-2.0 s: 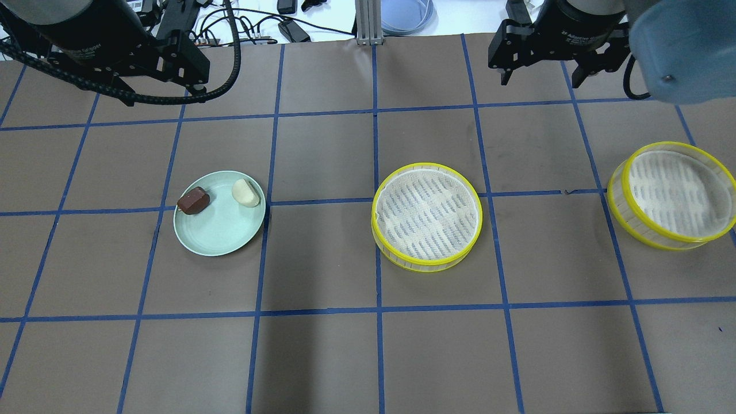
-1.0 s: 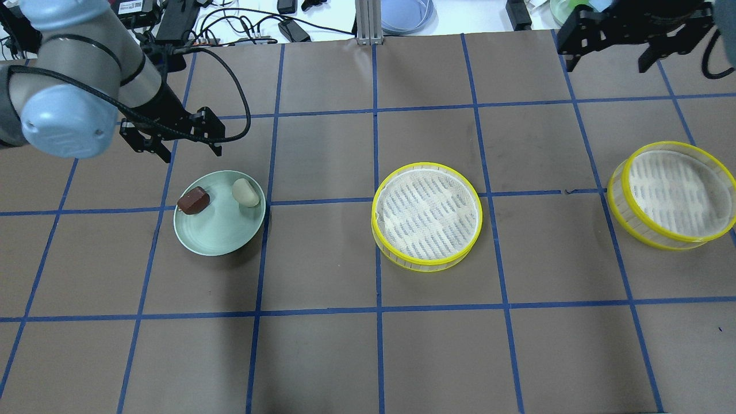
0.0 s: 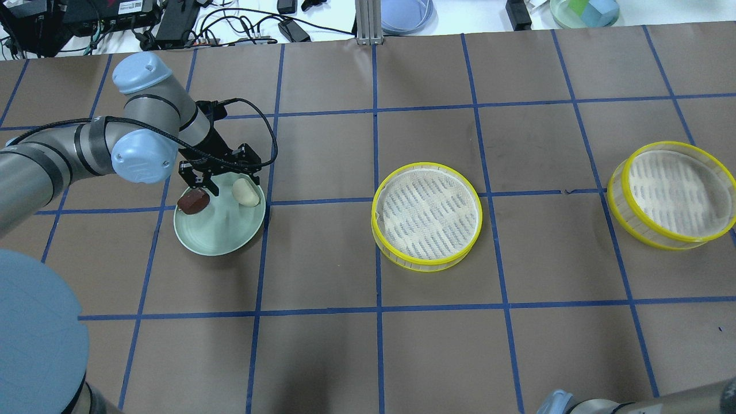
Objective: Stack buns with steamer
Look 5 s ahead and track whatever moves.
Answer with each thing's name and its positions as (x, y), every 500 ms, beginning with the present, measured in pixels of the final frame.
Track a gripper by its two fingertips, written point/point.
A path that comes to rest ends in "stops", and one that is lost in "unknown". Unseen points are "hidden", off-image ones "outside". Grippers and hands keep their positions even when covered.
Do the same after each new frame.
white bun: (246, 192) (246, 192) (245, 186) (276, 175) (343, 186) hidden (408, 219) (408, 219) (408, 219) (408, 219) hidden
yellow-rimmed steamer tray: (673, 195) (673, 195) (673, 195) (673, 195) (673, 194) (675, 191) (673, 182) (639, 167) (570, 160) (481, 173) (442, 190)
robot's left gripper: (220, 192)/(257, 182) (229, 192)/(256, 184) (241, 184)/(244, 183) (258, 162)/(261, 160) (339, 174)/(342, 173) (405, 209)/(407, 209) (407, 209)/(428, 204) (392, 190)/(436, 178) (324, 149)/(370, 138) (217, 141)/(263, 134) (187, 173)/(229, 166)
robot's right gripper: outside outside (721, 172)/outside (718, 178)/outside (724, 180)/(732, 179) (731, 180)/(735, 180) outside (701, 155)/(705, 154) (633, 151)/(637, 151) (539, 164)/(544, 164) (496, 180)/(500, 179)

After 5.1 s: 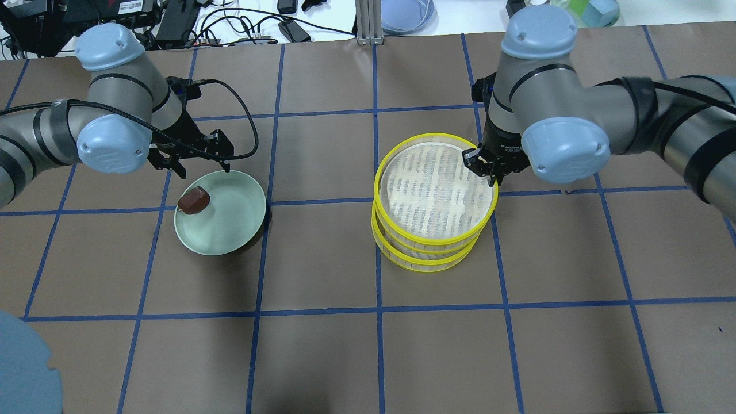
brown bun: (193, 200) (194, 200) (200, 201) (203, 197) (214, 174) (239, 154) (319, 160) (398, 166) (424, 176) (443, 178) (451, 181)
robot's left gripper: (186, 176)/(227, 169) (182, 192)/(220, 185) (189, 201)/(221, 194) (202, 195)/(211, 193) (201, 165)/(205, 165) (233, 145)/(237, 144) (326, 136)/(330, 134) (397, 156)/(401, 155) (409, 177)/(420, 173) (393, 184)/(434, 169) (332, 148)/(381, 135)
robot's right gripper: (492, 182)/(496, 182) (486, 189)/(490, 188) (484, 190)/(488, 190) (484, 190)/(489, 190) (468, 166)/(508, 160) (463, 102)/(520, 96) (472, 77)/(537, 75) (487, 93)/(554, 91) (511, 89)/(580, 90) stops

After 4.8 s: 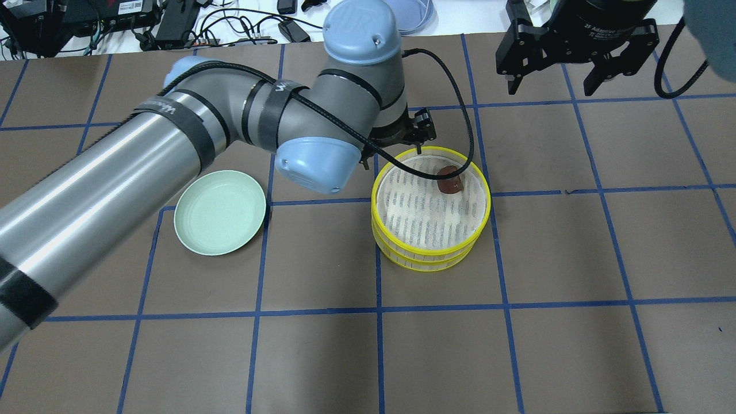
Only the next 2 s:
robot's left gripper: (368, 164)/(415, 149) (252, 124)/(304, 114) (178, 95)/(238, 87) (187, 103)/(249, 99) (186, 119)/(249, 116)

